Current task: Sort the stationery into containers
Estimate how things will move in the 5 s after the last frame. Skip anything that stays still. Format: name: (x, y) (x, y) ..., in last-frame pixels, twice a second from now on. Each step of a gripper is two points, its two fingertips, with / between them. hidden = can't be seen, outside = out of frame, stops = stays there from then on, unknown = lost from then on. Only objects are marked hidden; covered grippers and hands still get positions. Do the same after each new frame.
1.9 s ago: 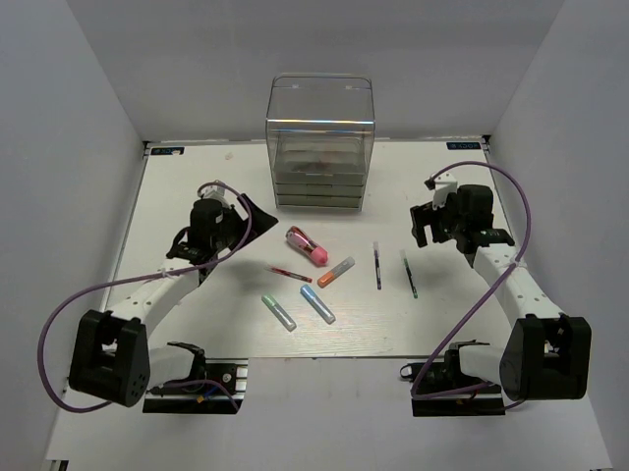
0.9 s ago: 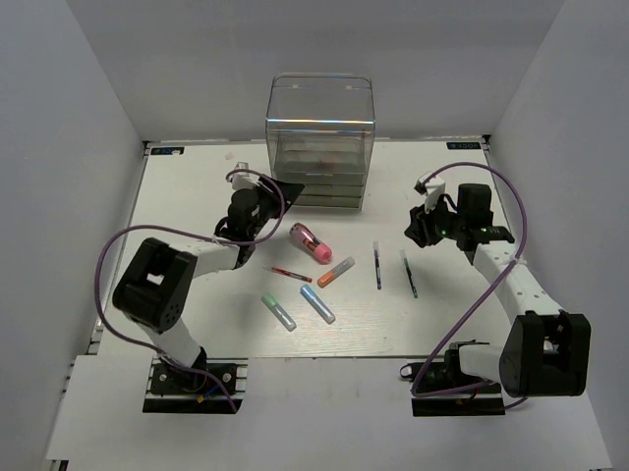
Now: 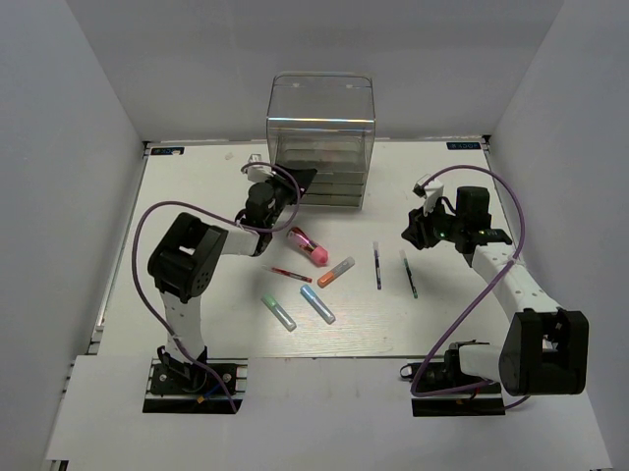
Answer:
pink-capped tube of pens: (307, 246) (309, 244) (309, 245) (308, 246) (309, 245) (309, 245) (310, 245) (313, 245) (321, 247) (330, 246) (341, 227)
robot's left gripper: (308, 176)/(314, 169) (312, 170)/(313, 168) (311, 173)/(312, 171) (311, 172)/(312, 170) (312, 167)/(312, 166) (312, 165)/(313, 164) stops
robot's right gripper: (402, 234)/(411, 227) (402, 234)/(411, 228) (398, 239)/(406, 232) (377, 245)/(383, 236) (348, 254)/(354, 240) (321, 244)/(332, 225) (310, 251)/(321, 232) (310, 258)/(320, 240) (313, 254)/(319, 242) (336, 250)/(344, 238) (346, 232)/(355, 221)

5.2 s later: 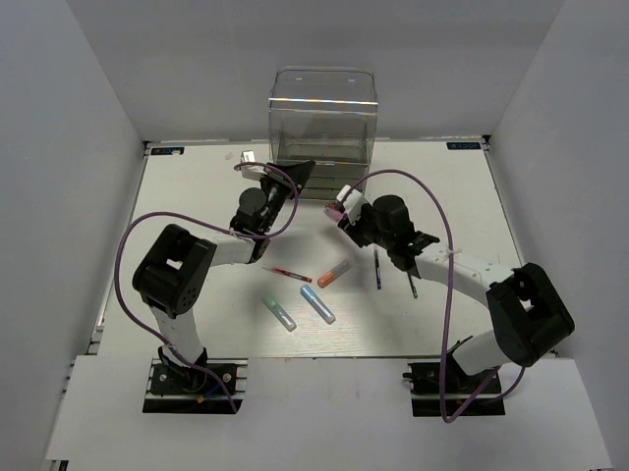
pink-capped tube of pens: (344, 221) (345, 190) (346, 166) (345, 160) (346, 157) (347, 155) hidden (367, 219) (371, 218) stops
robot's right gripper: (347, 226)/(356, 215) (348, 198)/(358, 187) (345, 175)/(356, 163) (346, 171)/(356, 159) (347, 168)/(356, 156) (346, 172)/(353, 160) (343, 183)/(352, 163) (343, 186)/(352, 167) (354, 220)/(360, 204) (374, 233)/(387, 211) (377, 225)/(388, 206)

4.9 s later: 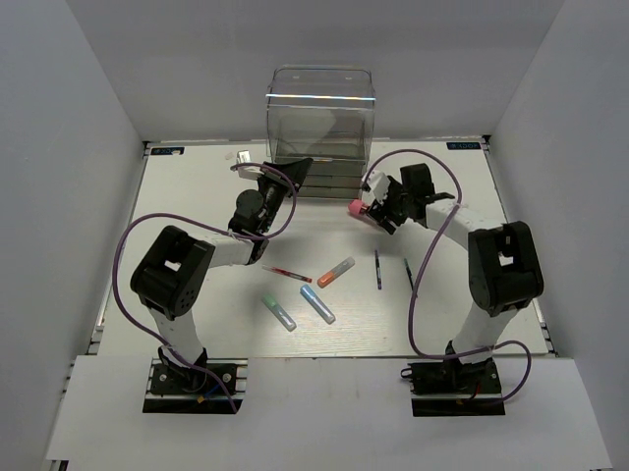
pink-capped tube of pens: (370, 215) (371, 215) (371, 221) (365, 205) (343, 165) (332, 157) (331, 151) (333, 153) stops
robot's right gripper: (378, 223)/(390, 204) (378, 232)/(386, 218) (380, 237)/(386, 222) (378, 223)/(384, 206) (358, 186)/(364, 168) (345, 178)/(351, 159) (349, 170)/(352, 152) (354, 171)/(354, 154) (359, 165)/(356, 150) (361, 159)/(355, 146) (361, 155)/(353, 143)

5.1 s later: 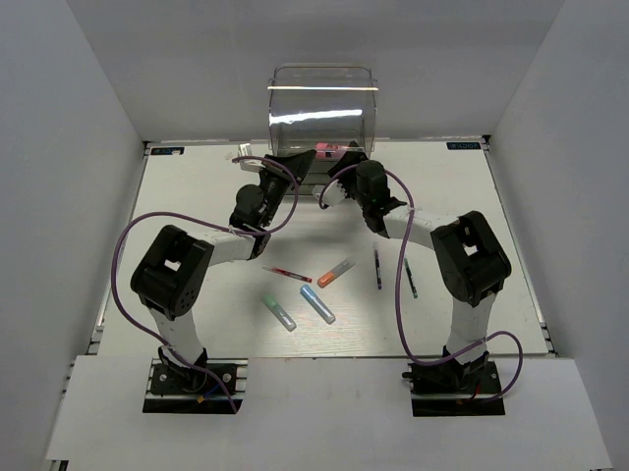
pink-capped tube of pens: (337, 151) (337, 150) (331, 137) (332, 129) stops
robot's left gripper: (312, 150)/(313, 150) (312, 150)/(313, 149) (312, 150)/(312, 150) (311, 153)/(312, 152) (302, 173)/(307, 164) (312, 181)/(313, 181) (319, 174)/(321, 171) (319, 174)/(323, 168) (316, 189)/(320, 183) (316, 184)/(320, 179) (315, 181)/(320, 174)
robot's right gripper: (360, 155)/(352, 143) (360, 154)/(352, 142) (360, 152)/(350, 136) (351, 171)/(351, 171) (354, 225)/(359, 204) (367, 227)/(367, 226) (374, 226)/(376, 223) stops

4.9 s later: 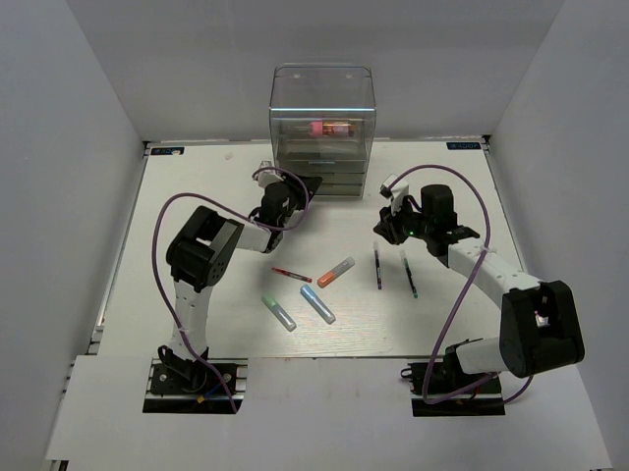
orange highlighter: (336, 272) (336, 272) (336, 272) (336, 272) (336, 272) (336, 272) (335, 272) (337, 275) (336, 218) hidden hidden
robot's left gripper: (314, 185)/(320, 178) (315, 176)/(319, 170) (316, 175)/(317, 174) (316, 189)/(317, 188) (317, 196)/(318, 194) (303, 209)/(314, 198) (278, 246)/(295, 230) (255, 281)/(277, 260) (255, 301)/(277, 279) (260, 317)/(280, 293) (266, 314)/(282, 297)
robot's right gripper: (374, 228)/(378, 224) (374, 229)/(379, 224) (374, 230)/(380, 223) (370, 242)/(381, 228) (366, 263)/(370, 243) (354, 277)/(347, 256) (344, 284)/(335, 266) (340, 278)/(337, 273) (335, 231)/(335, 228) (333, 174)/(334, 171) (335, 180)/(337, 170)

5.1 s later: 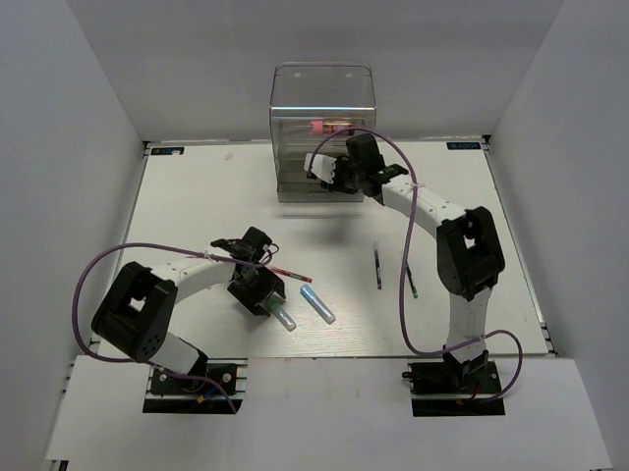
green highlighter: (279, 312) (288, 310) (312, 234) (323, 192) (323, 177) (323, 182) (322, 182) (322, 182) (322, 182) (322, 182) hidden
blue highlighter: (317, 304) (317, 304) (317, 304) (317, 304) (317, 304) (317, 304) (317, 304) (317, 304) (342, 304) hidden hidden
robot's left gripper: (269, 314)/(283, 298) (281, 308)/(288, 302) (305, 237)/(311, 231) (317, 189)/(320, 182) (317, 184)/(318, 175) (320, 183)/(323, 164) (261, 219)/(281, 196) (237, 268)/(257, 243) (246, 285)/(265, 259) (255, 293)/(274, 268) (257, 294)/(275, 269)
robot's right gripper: (336, 183)/(338, 172) (340, 215)/(350, 186) (368, 244)/(368, 244) (370, 257)/(371, 255) (363, 268)/(372, 250) (352, 284)/(358, 266) (322, 308)/(327, 291) (308, 307)/(315, 291) (330, 304)/(333, 297) (336, 230)/(339, 223) (317, 178)/(319, 171)

